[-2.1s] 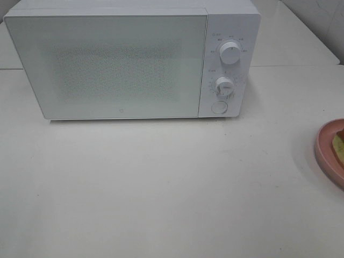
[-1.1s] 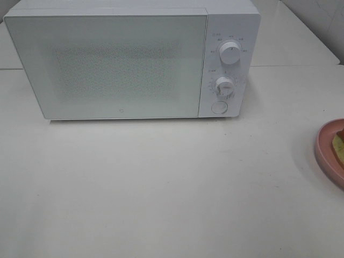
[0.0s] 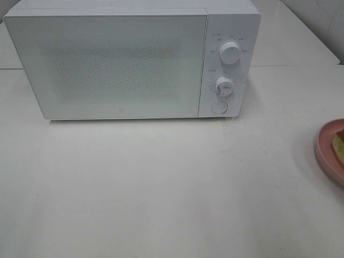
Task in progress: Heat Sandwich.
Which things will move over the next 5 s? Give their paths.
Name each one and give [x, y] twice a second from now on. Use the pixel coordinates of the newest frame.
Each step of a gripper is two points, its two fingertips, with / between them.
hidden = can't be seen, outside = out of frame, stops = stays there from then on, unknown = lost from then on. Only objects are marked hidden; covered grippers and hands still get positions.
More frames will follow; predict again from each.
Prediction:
black robot gripper: outside [339, 81]/[341, 90] [324, 54]/[328, 74] [296, 76]/[300, 92] [268, 99]/[273, 110] [245, 117]/[250, 124] [246, 115]/[252, 119] [254, 108]/[260, 111] [262, 117]/[263, 144] [263, 134]/[263, 139] [256, 130]/[257, 136]

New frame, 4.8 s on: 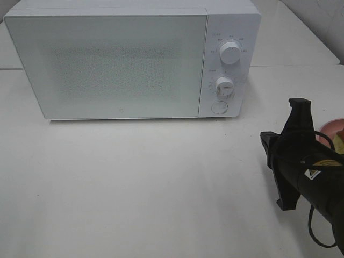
white microwave door: [114, 68] [114, 68] [114, 68] [114, 68] [114, 68] [114, 68] [114, 68] [113, 72] [101, 92] [61, 121] [48, 127]
black robot gripper: [262, 134]/[263, 139] [247, 125]/[247, 131] [232, 117]/[232, 123] [221, 108]/[221, 114] [219, 106]/[219, 112] [219, 106]/[219, 111] [218, 106]/[218, 111] [217, 104]/[217, 110] stops

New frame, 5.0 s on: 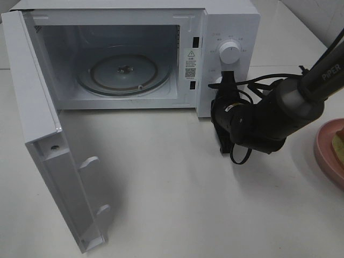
black robot gripper: [216, 103]/[216, 108] [220, 103]/[220, 109] [224, 116]/[226, 121] [231, 137]/[234, 142] [239, 158]/[244, 163] [268, 180]/[283, 181] [297, 179]/[329, 175] [314, 170]/[343, 163] [314, 165]/[343, 158] [306, 160]/[343, 153] [302, 164]/[343, 156]

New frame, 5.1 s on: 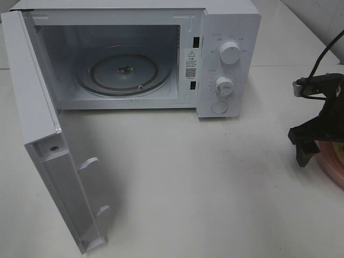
pink plate with sandwich: [343, 154] [343, 154] [343, 154] [343, 154] [343, 153] [343, 153] [343, 151] [343, 143] [339, 141] [330, 144] [322, 148]
black robot gripper: [302, 166]/[343, 157] [293, 172]/[337, 162] [304, 170]/[335, 162] [315, 169]/[333, 162] [324, 167]/[331, 163] [325, 169]/[331, 164] [327, 171]/[333, 166] [327, 167]/[333, 162] [325, 165]/[331, 158] [322, 169]/[327, 159] [319, 172]/[323, 159]

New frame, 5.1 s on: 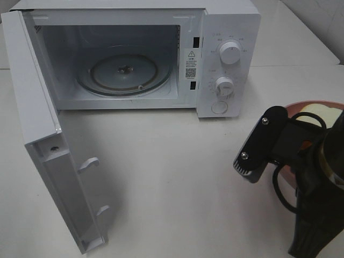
pink plate with sandwich: [320, 148] [291, 155] [266, 154] [233, 151] [214, 145] [207, 139] [203, 142] [195, 138] [161, 128] [143, 114] [132, 104]
black robot gripper: [318, 173]/[322, 159] [310, 167]/[314, 146] [292, 161]/[293, 137] [264, 155]/[259, 132] [248, 146]/[241, 124] [243, 136]/[235, 114] [243, 134]/[237, 111] [233, 131]/[226, 110] [195, 120]/[188, 100] [174, 105]/[167, 87] [160, 96]/[154, 78]

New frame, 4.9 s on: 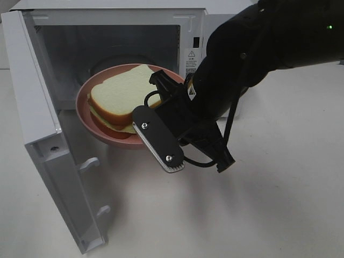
pink plate with sandwich: [132, 105] [129, 103] [125, 95] [117, 86] [115, 80] [116, 71] [116, 66] [118, 66] [121, 69] stops
black robot gripper: [162, 96]/[155, 78] [154, 95]/[147, 77] [145, 85]/[139, 69] [135, 76]/[129, 61] [129, 71]/[124, 56] [129, 64]/[124, 50] [129, 60]/[124, 46] [130, 62]/[126, 48] [132, 66]/[128, 53] [132, 71]/[128, 51] [131, 71]/[127, 45]

